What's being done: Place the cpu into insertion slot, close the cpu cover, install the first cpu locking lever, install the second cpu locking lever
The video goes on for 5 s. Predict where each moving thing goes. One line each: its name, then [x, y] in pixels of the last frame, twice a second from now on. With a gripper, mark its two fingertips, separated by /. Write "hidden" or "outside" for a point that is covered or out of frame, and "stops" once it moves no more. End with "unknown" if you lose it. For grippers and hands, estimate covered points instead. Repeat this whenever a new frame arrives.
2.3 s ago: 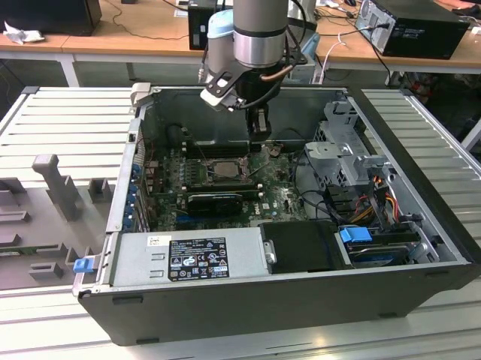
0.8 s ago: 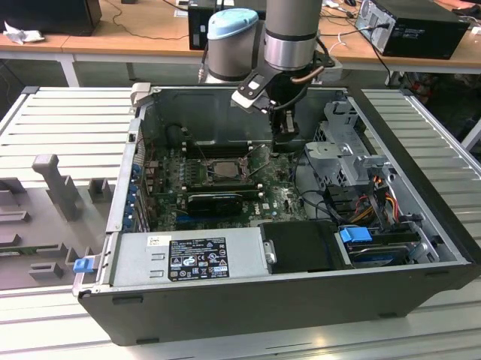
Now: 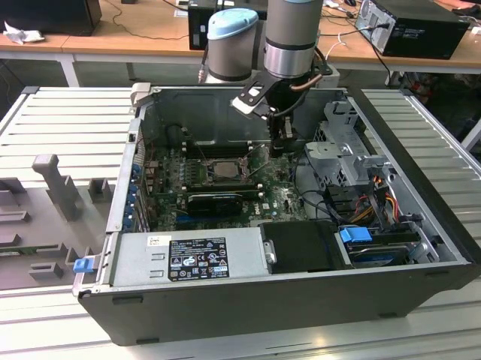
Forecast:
metal CPU cover: [257, 160] [255, 160] [252, 159] [250, 158] [243, 161] [236, 165] [228, 169] stops
gripper: [275, 157]/[275, 157] [274, 157]/[274, 157] [271, 157]/[271, 157] [264, 157]/[264, 157] [256, 157]/[256, 157] [250, 158]/[249, 158] [245, 160]/[245, 159] [243, 163]/[242, 163] [238, 165]/[238, 164] [230, 166]/[230, 165] [228, 166]/[228, 165]

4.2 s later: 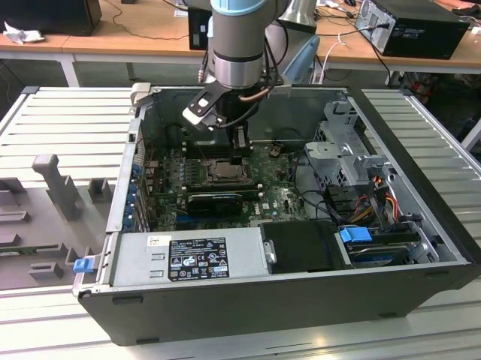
gripper: [236, 165]/[235, 165] [229, 166]/[229, 165] [228, 166]/[228, 165] [228, 165]/[228, 165] [228, 161]/[228, 161] [229, 151]/[229, 151] [229, 146]/[229, 146] stops

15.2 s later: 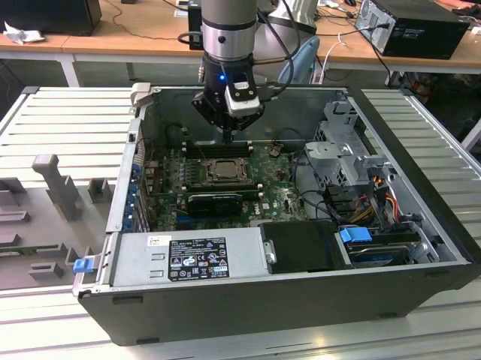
gripper: [228, 144]/[228, 144] [228, 144]/[228, 144] [227, 145]/[226, 145] [226, 145]/[226, 145] [224, 145]/[223, 145] [215, 145]/[214, 145] [202, 146]/[201, 146] [191, 148]/[191, 148] [186, 148]/[186, 148] [186, 145]/[185, 145] [186, 142]/[185, 142]

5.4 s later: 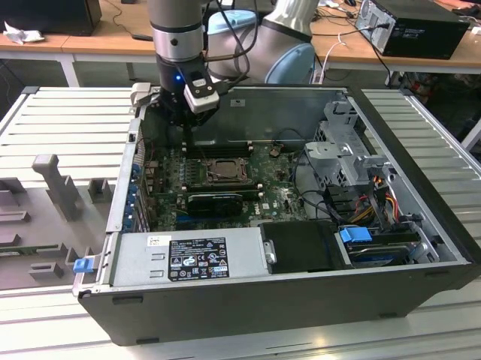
metal CPU locking lever: [200, 148] [209, 149] [217, 151] [220, 152] stops
gripper: [188, 142]/[188, 142] [198, 141]/[198, 141] [208, 142]/[208, 142] [209, 143]/[209, 143] [211, 143]/[210, 143] [213, 143]/[213, 143] [215, 144]/[215, 144] [222, 148]/[221, 148] [223, 149]/[223, 149] [224, 150]/[224, 150] [228, 151]/[227, 151]

